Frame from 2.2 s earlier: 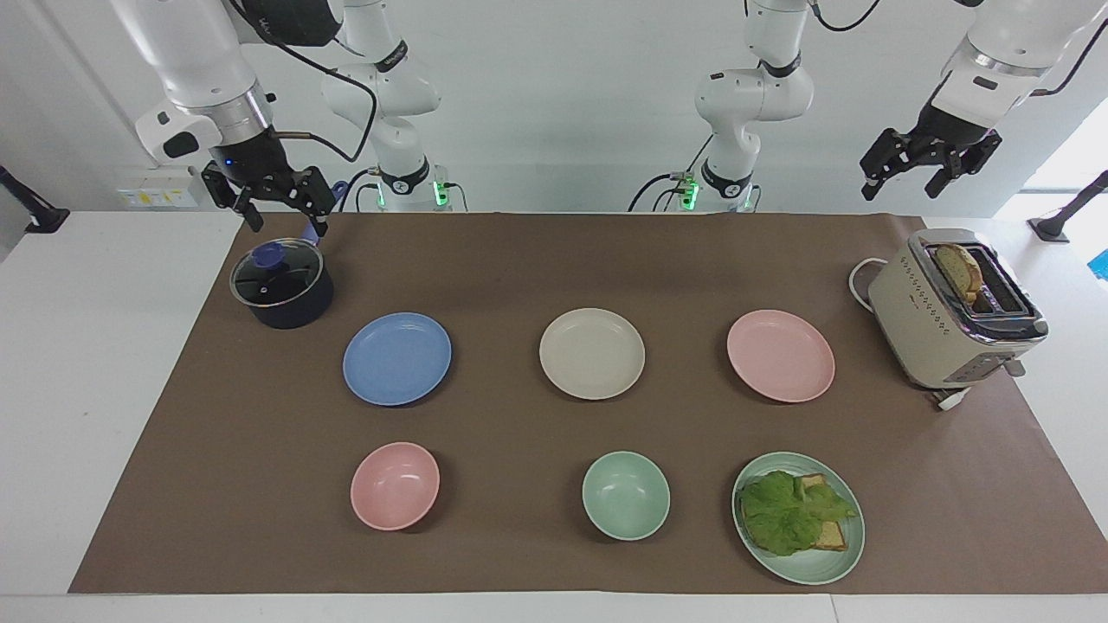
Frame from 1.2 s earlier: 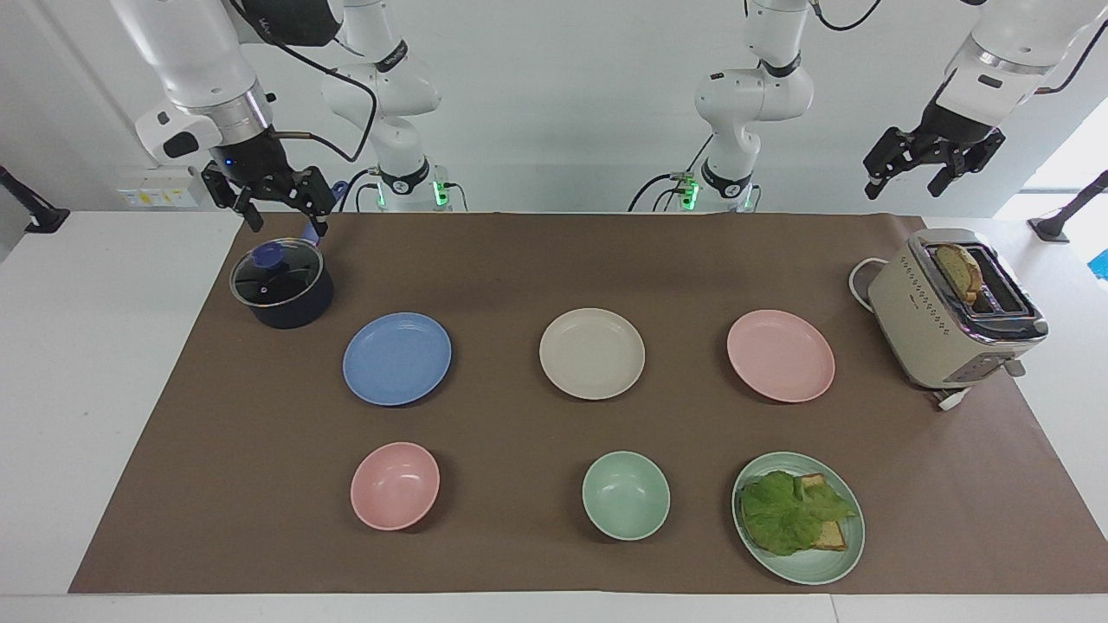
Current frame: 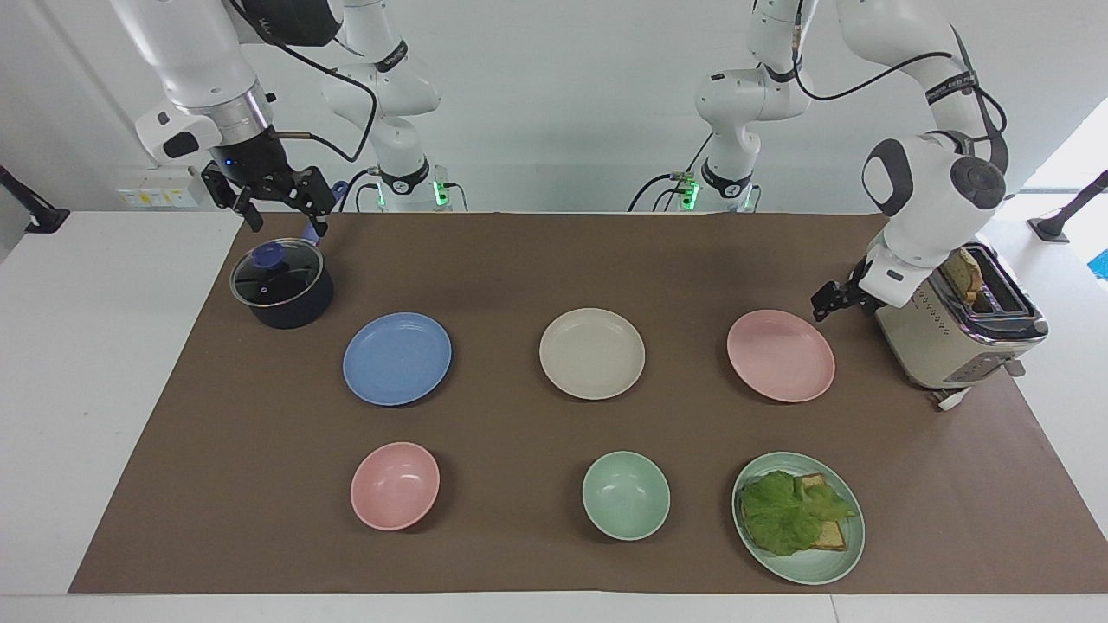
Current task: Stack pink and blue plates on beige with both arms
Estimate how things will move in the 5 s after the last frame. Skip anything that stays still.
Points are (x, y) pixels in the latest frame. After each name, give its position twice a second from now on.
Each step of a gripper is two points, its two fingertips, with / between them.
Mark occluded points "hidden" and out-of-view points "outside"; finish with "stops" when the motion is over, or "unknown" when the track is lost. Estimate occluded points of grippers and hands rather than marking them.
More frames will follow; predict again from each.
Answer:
pink plate: (781, 355) (781, 355) (781, 355) (781, 355) (783, 353) (741, 339) (638, 340) (594, 343) stops
robot's left gripper: (819, 319)/(863, 314) (811, 350)/(854, 344) (804, 351)/(843, 345) (821, 351)/(826, 350) (831, 339)/(833, 339) (788, 328)/(790, 328) (685, 327)/(687, 327) (641, 331)/(643, 331) (641, 334)/(643, 334) (627, 334)/(657, 331) (671, 338)/(714, 332)

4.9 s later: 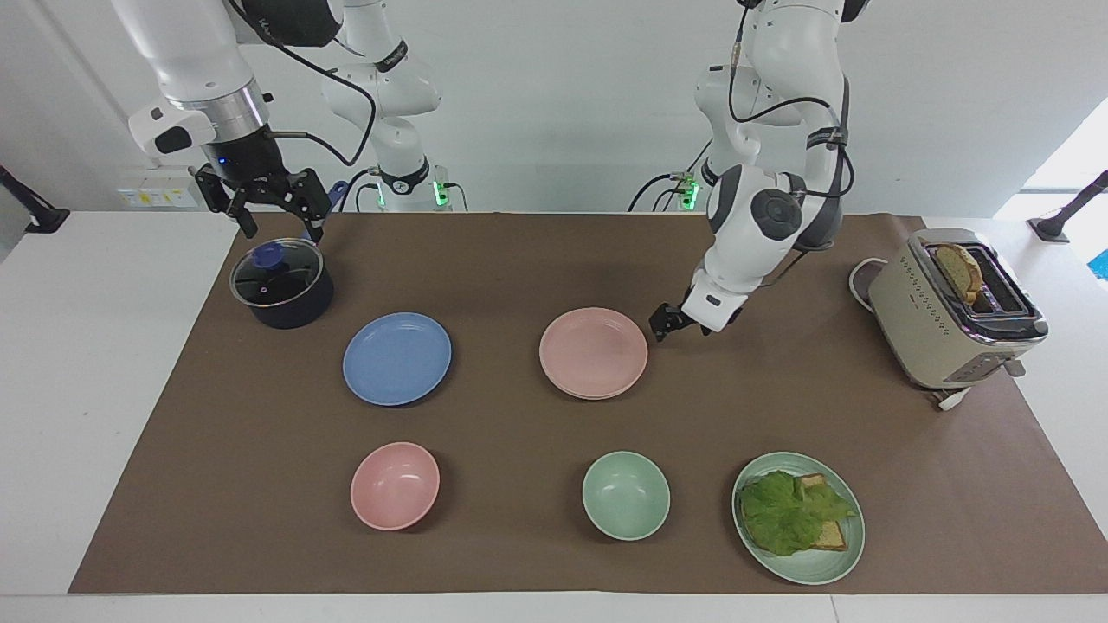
blue plate: (396, 358) (396, 358) (396, 358) (396, 358) (396, 358) (396, 358) (406, 357) (440, 351) (506, 340) (565, 339) (585, 343)
robot's left gripper: (661, 338)/(704, 332) (761, 333)/(806, 329) (818, 316)/(869, 313) (851, 282)/(906, 281) (857, 252)/(913, 251) stops
robot's right gripper: (254, 233)/(315, 238) (247, 239)/(304, 246) (273, 312)/(324, 318) (307, 351)/(356, 355) (326, 360)/(372, 363) (337, 363)/(363, 366) (347, 359)/(352, 360) (384, 345)/(387, 345) (444, 345)/(446, 345) (523, 345)/(526, 345) (532, 349)/(534, 349)

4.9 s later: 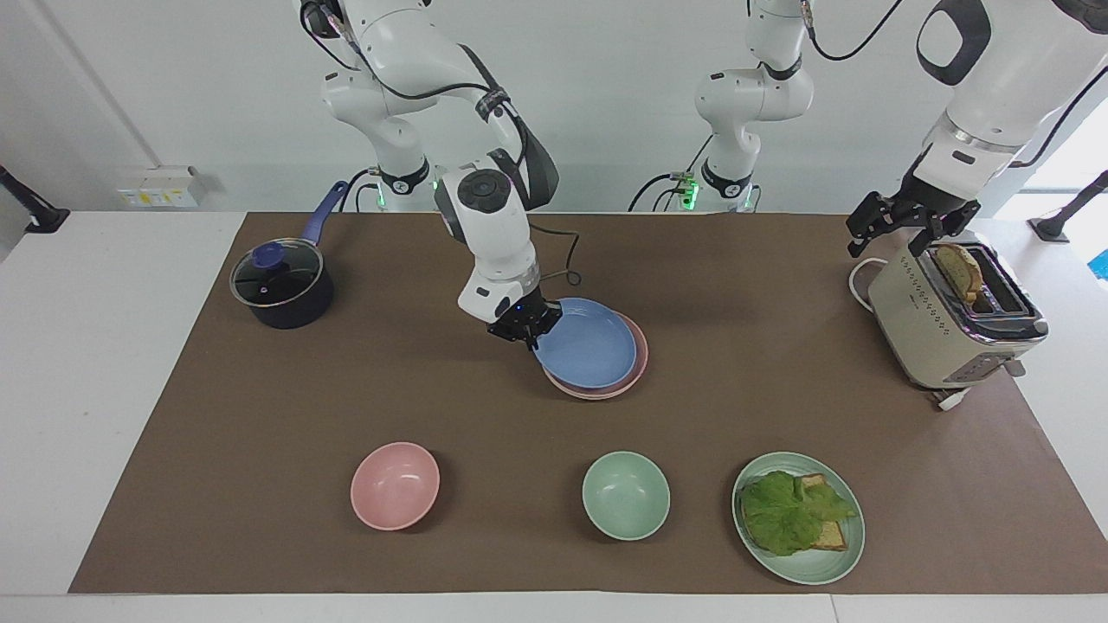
robot's right gripper: (531, 348)/(533, 348) (539, 350)/(541, 349) (540, 350)/(543, 349) (535, 351)/(538, 351) (542, 354)/(544, 353) (531, 356)/(553, 351) (487, 362)/(535, 353) (386, 340)/(441, 338) (371, 307)/(428, 310) (315, 248)/(375, 257) (263, 216)/(323, 225)

